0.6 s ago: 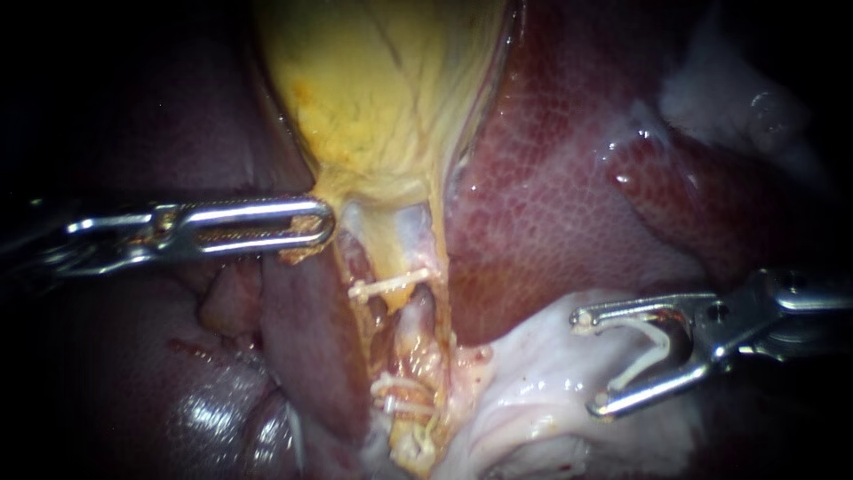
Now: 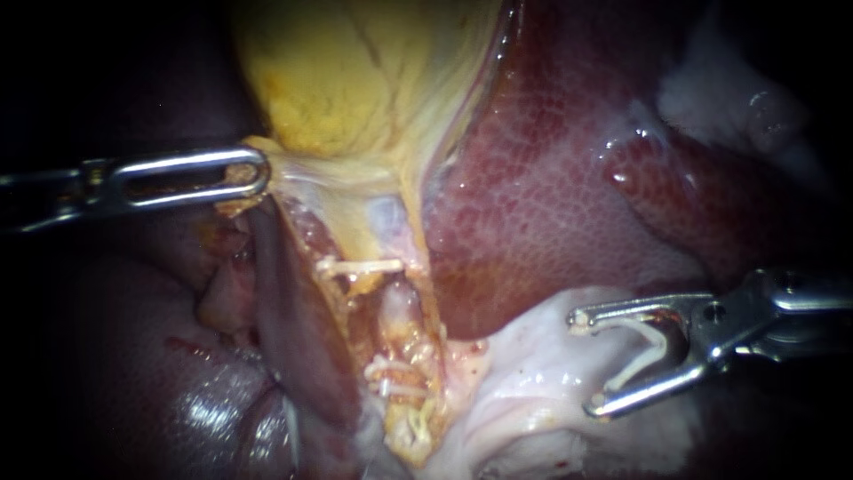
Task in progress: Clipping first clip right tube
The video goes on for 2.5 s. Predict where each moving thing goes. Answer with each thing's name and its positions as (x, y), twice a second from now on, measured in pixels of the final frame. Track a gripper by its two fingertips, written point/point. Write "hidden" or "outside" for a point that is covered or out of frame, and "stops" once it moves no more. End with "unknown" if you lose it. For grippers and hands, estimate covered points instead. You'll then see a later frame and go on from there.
white surgical clip: (633, 352) (554, 341) (504, 325) (455, 309) (421, 339) (425, 353)
left gripper: (268, 171)/(264, 180) (249, 164)/(247, 173) stops
right gripper: (570, 319)/(590, 411) (503, 309)/(512, 399) (460, 294)/(465, 376) (417, 278)/(417, 354) (386, 313)/(390, 384) (387, 344)/(390, 381)

